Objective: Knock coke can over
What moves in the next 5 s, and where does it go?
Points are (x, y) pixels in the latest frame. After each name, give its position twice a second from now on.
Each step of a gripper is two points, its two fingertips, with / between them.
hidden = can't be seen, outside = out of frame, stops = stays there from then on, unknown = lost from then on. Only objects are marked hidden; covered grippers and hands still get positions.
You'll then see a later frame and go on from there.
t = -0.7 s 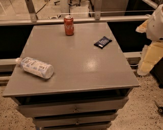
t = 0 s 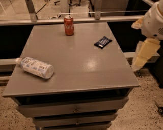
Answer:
robot gripper: (134, 70)/(132, 26) (118, 59)/(120, 18) (102, 47)/(107, 10) (98, 45)/(105, 11) (86, 41)/(97, 13) (76, 38)/(88, 16) (68, 38)/(82, 20) (67, 35)/(77, 21) (67, 32)/(73, 22) (66, 29)/(70, 22) (67, 28)/(70, 21)

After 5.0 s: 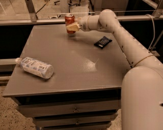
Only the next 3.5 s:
red coke can: (70, 24) (71, 29) (73, 34) (75, 39) (74, 40) (71, 44) (68, 50) (68, 50)
robot gripper: (67, 28)/(70, 21) (70, 35)/(71, 25) (74, 40)/(72, 29) (78, 45)/(73, 33) (78, 46)/(71, 34) (80, 47)/(68, 29) (89, 52)/(70, 22) (97, 50)/(86, 18)

